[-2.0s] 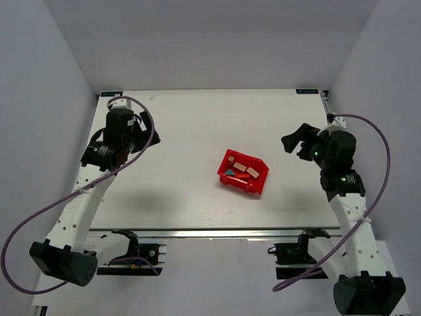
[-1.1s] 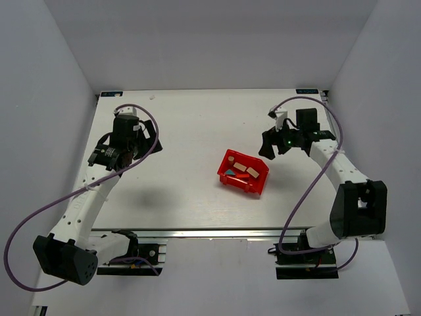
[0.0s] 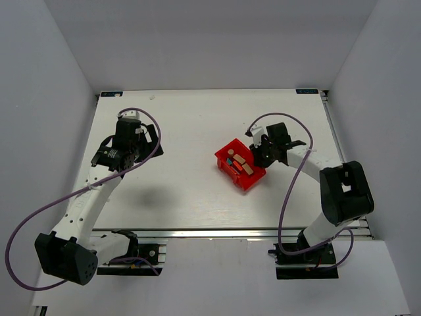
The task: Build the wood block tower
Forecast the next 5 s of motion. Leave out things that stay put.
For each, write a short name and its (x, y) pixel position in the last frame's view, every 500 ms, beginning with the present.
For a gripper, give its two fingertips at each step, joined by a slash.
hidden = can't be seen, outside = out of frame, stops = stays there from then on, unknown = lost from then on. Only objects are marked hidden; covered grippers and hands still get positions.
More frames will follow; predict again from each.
red plastic bin: (240, 165) (255, 143) (275, 144) (284, 143) (283, 143) (282, 143) (278, 143) (273, 144) (272, 145) (282, 141) (298, 138)
plain wood rectangular block: (239, 159) (252, 140) hidden hidden hidden hidden hidden hidden hidden (247, 151) (247, 151)
plain wood rectangular block: (247, 169) (258, 152) hidden hidden hidden hidden hidden hidden hidden (252, 155) (252, 155)
plain wood cylinder: (230, 152) (246, 131) hidden hidden hidden hidden hidden hidden (241, 143) hidden (242, 144)
teal triangular block: (229, 161) (241, 138) hidden hidden hidden hidden hidden hidden hidden (262, 153) (262, 153)
teal rectangular block: (234, 171) (245, 148) hidden hidden hidden hidden hidden hidden hidden (253, 165) (253, 165)
red rectangular block: (237, 166) (249, 142) hidden hidden hidden hidden hidden hidden hidden hidden (257, 145)
robot's left gripper: (138, 155)/(160, 148) (139, 153)/(160, 147) (138, 155)/(160, 148) (139, 155)/(161, 149) (155, 162)/(174, 155) (164, 164)/(181, 159) (167, 163)/(185, 158) (169, 163)/(187, 158) (170, 164)/(187, 159) (170, 161)/(187, 156) (166, 146)/(184, 142)
robot's right gripper: (255, 163)/(257, 162) (272, 142)/(274, 140) (292, 139)/(293, 136) (292, 135)/(292, 132) (288, 136)/(288, 133) (287, 136)/(286, 133) (281, 137)/(280, 134) (271, 138)/(270, 135) (268, 140)/(267, 138) (286, 134)/(287, 131) (316, 140)/(319, 140)

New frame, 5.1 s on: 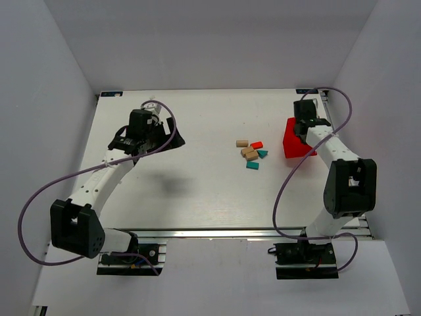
plain wood rectangular block: (247, 151) (247, 151) (247, 151) (247, 151) (247, 151) (247, 151) hidden (212, 170) stops
robot's left gripper: (165, 146)/(184, 142) (160, 146)/(179, 141) (155, 148)/(175, 144) (152, 155)/(173, 150) (152, 156)/(172, 152) (152, 157)/(172, 152) (151, 160)/(171, 155) (149, 165)/(169, 160) (149, 164)/(170, 159) (159, 163)/(178, 158) (159, 162)/(178, 157)
robot's right gripper: (316, 142)/(319, 141) (312, 141)/(326, 142) (289, 128)/(310, 126) (243, 155)/(259, 146) (239, 155)/(254, 146) (241, 155)/(250, 149) (219, 160)/(224, 150) (213, 174)/(212, 163) (210, 163)/(218, 145) (240, 160)/(258, 152) (243, 161)/(260, 155)

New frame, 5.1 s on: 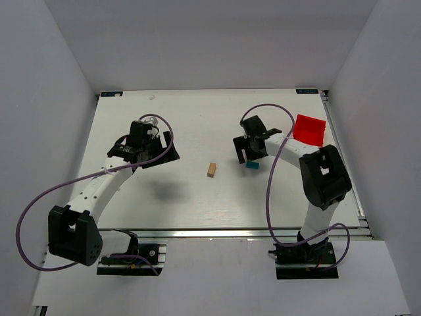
plain wood rectangular block: hidden (252, 155) (250, 156) hidden hidden hidden (218, 171) stops
robot's left gripper: (159, 162)/(178, 157) (158, 162)/(178, 157) (157, 162)/(176, 156) (156, 166)/(175, 160) (156, 166)/(176, 160) (156, 166)/(176, 160) (156, 166)/(176, 160) (158, 166)/(177, 161) (160, 165)/(178, 160) (186, 165)/(186, 165) (203, 168)/(203, 168)
robot's right gripper: (243, 161)/(261, 155) (243, 157)/(256, 153) (242, 154)/(251, 149) (223, 172)/(227, 162) (218, 178)/(221, 168) (214, 175)/(218, 165) (213, 178)/(218, 162) (212, 176)/(221, 161) (222, 172)/(225, 170) (229, 173)/(229, 173) (226, 173)/(226, 173)

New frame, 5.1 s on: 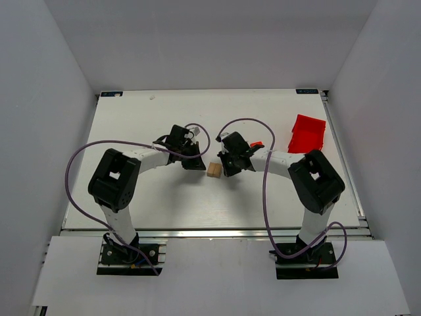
robot's left gripper: (205, 168)/(205, 168) (207, 167)/(207, 167) (208, 167)/(208, 167) (205, 165)/(205, 165) (180, 149)/(200, 146) (162, 171)/(183, 167) (161, 170)/(182, 166) (162, 171)/(183, 168) (163, 171)/(183, 169) (162, 172)/(183, 171) (157, 172)/(178, 174)
robot's right gripper: (225, 173)/(225, 173) (222, 174)/(222, 174) (221, 174)/(222, 174) (223, 172)/(225, 171) (231, 159)/(251, 155) (241, 166)/(260, 167) (244, 164)/(260, 165) (246, 161)/(257, 157) (228, 152)/(227, 140) (225, 164)/(218, 154) (219, 160)/(210, 153)

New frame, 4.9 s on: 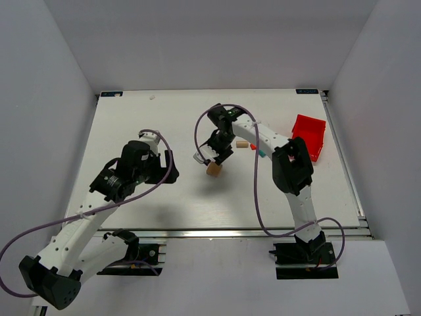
robot's left gripper: (156, 172)/(178, 173) (162, 170)/(182, 176) (168, 169)/(186, 180) (170, 169)/(187, 180) (170, 169)/(187, 180) (171, 169)/(187, 181) (172, 170)/(188, 181) (172, 170)/(188, 182) (165, 161)/(183, 169) (161, 164)/(182, 167) (159, 162)/(180, 166)
robot's right gripper: (219, 161)/(210, 153) (223, 166)/(213, 160) (222, 167)/(212, 161) (222, 169)/(211, 162) (223, 169)/(210, 162) (222, 168)/(207, 160) (222, 167)/(207, 158) (225, 165)/(208, 154) (236, 155)/(237, 133) (242, 139)/(261, 134) (251, 146)/(269, 142)

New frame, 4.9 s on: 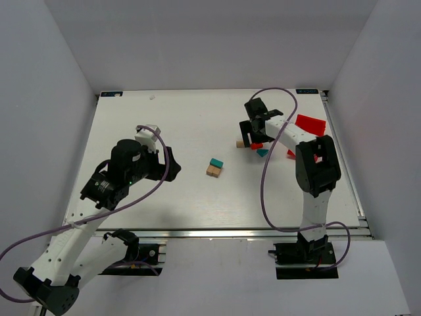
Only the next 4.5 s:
red rectangular block: (257, 145) (250, 142) (244, 140) (233, 141) hidden hidden hidden hidden hidden hidden
robot's left gripper: (159, 162)/(180, 167) (159, 162)/(180, 167) (159, 162)/(180, 167) (158, 162)/(178, 167) (151, 167)/(173, 171) (153, 167)/(174, 173) stops
robot's right gripper: (251, 146)/(269, 142) (252, 145)/(266, 143) (252, 146)/(262, 144) (230, 144)/(229, 131) (217, 162)/(207, 154) (221, 168)/(211, 162) (217, 171)/(207, 166) stops

